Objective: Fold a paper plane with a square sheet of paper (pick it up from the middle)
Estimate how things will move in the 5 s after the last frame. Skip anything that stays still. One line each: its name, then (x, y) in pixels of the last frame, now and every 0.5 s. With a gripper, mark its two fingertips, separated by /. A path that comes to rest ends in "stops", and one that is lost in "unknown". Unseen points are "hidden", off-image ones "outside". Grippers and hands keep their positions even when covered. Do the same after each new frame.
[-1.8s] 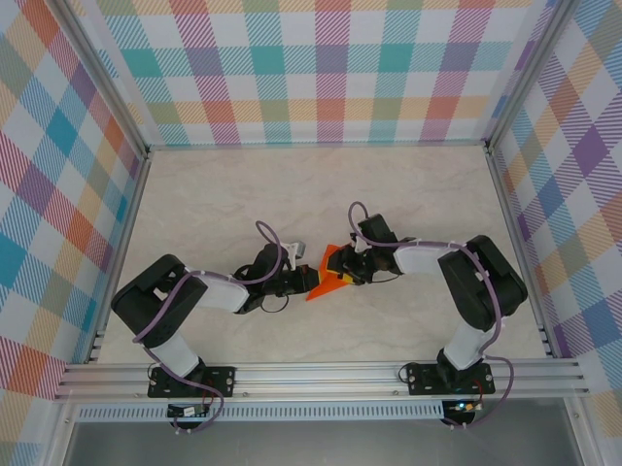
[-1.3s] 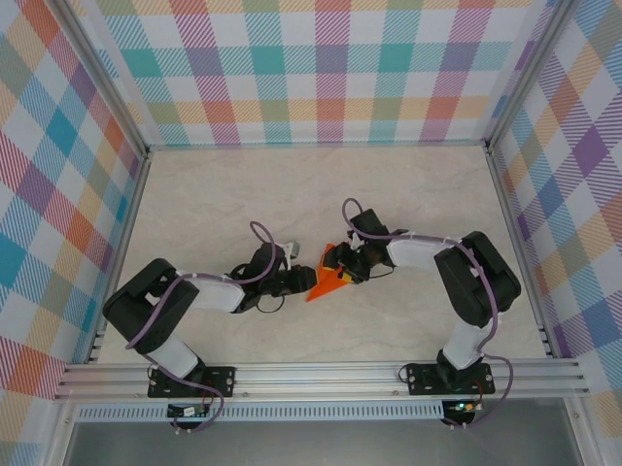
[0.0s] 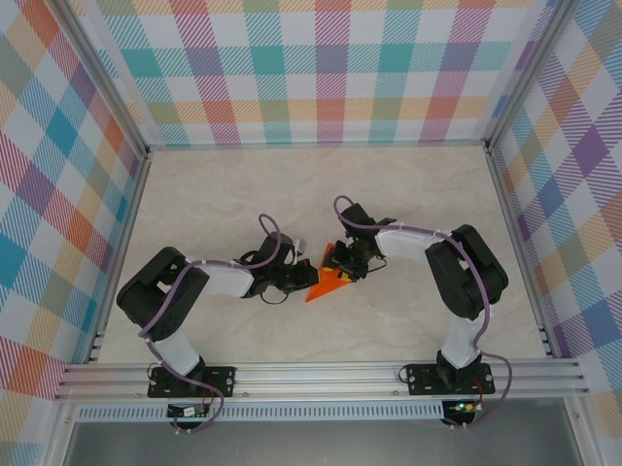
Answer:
robot's right gripper: (328, 270)/(341, 277) (330, 272)/(340, 278) (329, 273)/(341, 279) (327, 272)/(341, 280) (327, 272)/(340, 280) (329, 274)/(340, 280) (330, 274)/(340, 280) (329, 274)/(340, 280) (328, 272)/(339, 278) (330, 259)/(343, 265) (328, 268)/(328, 268)

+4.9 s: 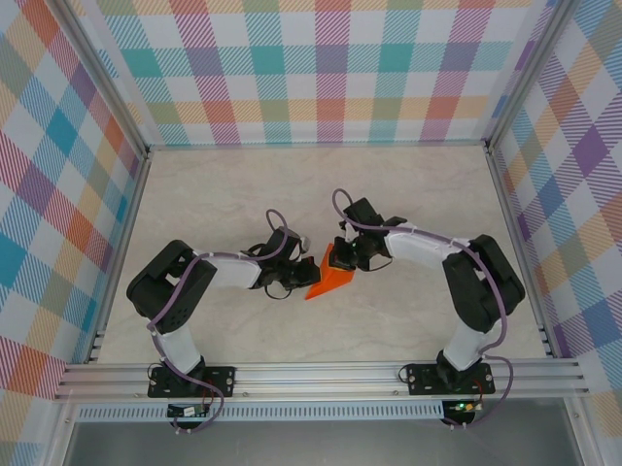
robot's right gripper: (330, 266)/(330, 266) (324, 270)/(324, 270) (329, 272)/(329, 272) (348, 255)/(348, 255) (331, 253)/(331, 253) (336, 263)/(336, 263) (361, 243)/(361, 243) (329, 264)/(329, 264) (328, 272)/(328, 272) stops

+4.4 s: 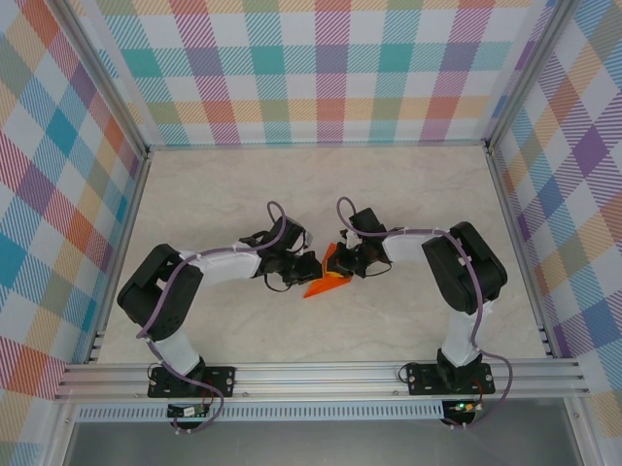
robot's left gripper: (319, 277)/(321, 276) (320, 283)/(321, 282) (318, 285)/(319, 285) (316, 287)/(317, 287) (313, 291)/(314, 291) (312, 293)/(313, 293) (312, 295)/(312, 295) (311, 295)/(311, 295) (308, 284)/(308, 284) (313, 289)/(313, 289) (308, 294)/(308, 294)

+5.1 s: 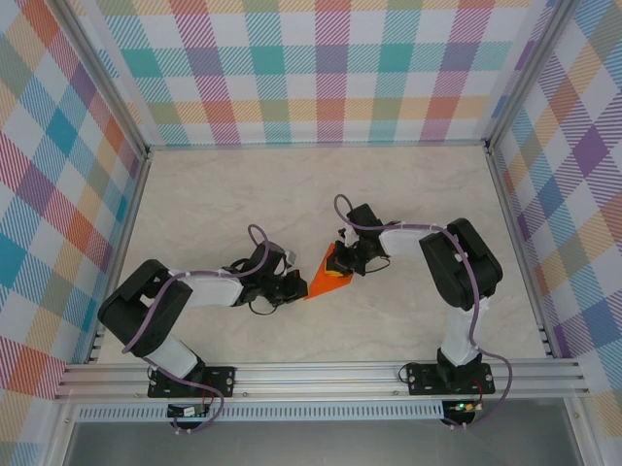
robot's left gripper: (308, 293)/(308, 293) (309, 291)/(309, 291) (308, 292)/(308, 292) (308, 292)/(308, 292) (309, 291)/(309, 291) (312, 289)/(312, 289) (310, 293)/(310, 293) (309, 293)/(309, 293) (309, 293)/(309, 293) (311, 270)/(322, 267) (316, 268)/(322, 267)
robot's right gripper: (327, 272)/(327, 272) (327, 272)/(327, 272) (327, 271)/(327, 271) (315, 280)/(315, 280) (315, 285)/(315, 285) (315, 285)/(315, 285) (316, 284)/(316, 284) (342, 258)/(342, 258) (361, 244)/(361, 244) (358, 243)/(368, 252) (335, 265)/(346, 274)

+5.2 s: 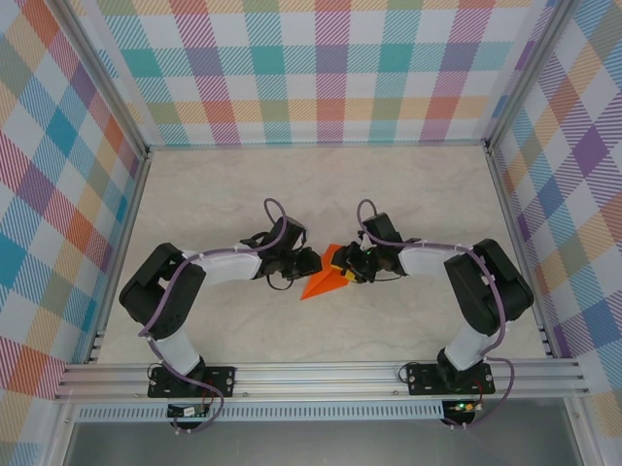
orange folded paper: (331, 269) (330, 269) (328, 266) (328, 243) (325, 228) (322, 218) (321, 225) (301, 226) (281, 232) (281, 246) (284, 253)
robot's left gripper: (315, 269)/(320, 268) (313, 270)/(318, 269) (298, 264)/(315, 259) (283, 249)/(308, 237) (306, 236)/(318, 218) (320, 224)/(324, 215) (321, 221)/(322, 220) (302, 225)/(303, 225) (265, 233)/(266, 233) (280, 245)/(284, 246) (269, 233)/(297, 229)
robot's right gripper: (332, 265)/(341, 273) (325, 262)/(331, 266) (327, 261)/(327, 261) (330, 236)/(330, 236) (328, 204)/(328, 204) (325, 210)/(325, 210) (325, 215)/(326, 217) (342, 214)/(362, 225) (369, 229)/(398, 242) (376, 235)/(405, 249) (362, 245)/(390, 258)

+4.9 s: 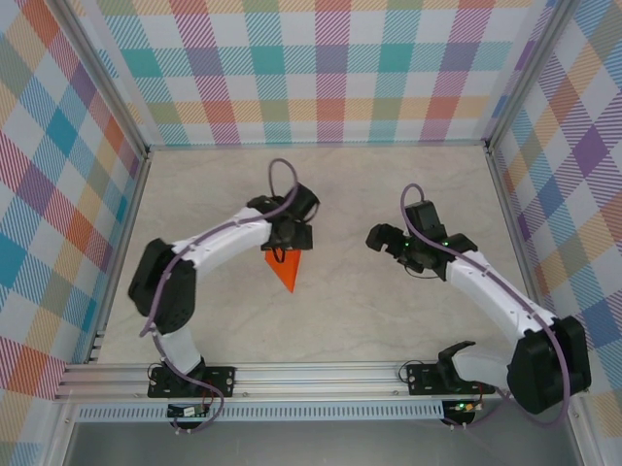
orange folded paper: (284, 253) (284, 253) (284, 253) (294, 264) (305, 269) (305, 269) (307, 269) stops
robot's left gripper: (275, 243)/(302, 242) (226, 253)/(257, 238) (215, 260)/(244, 241) (219, 258)/(247, 239) (233, 262)/(259, 243) (248, 268)/(273, 250) (260, 270)/(285, 252) (284, 278)/(300, 261) (290, 281)/(300, 270) (295, 276)/(305, 266) (301, 273)/(307, 267)
robot's right gripper: (372, 241)/(400, 255) (282, 257)/(310, 263) (255, 267)/(282, 270) (283, 292)/(305, 281) (298, 276)/(323, 269) (293, 273)/(317, 276) (299, 271)/(321, 277) (304, 265)/(322, 277) (307, 265)/(323, 277) stops

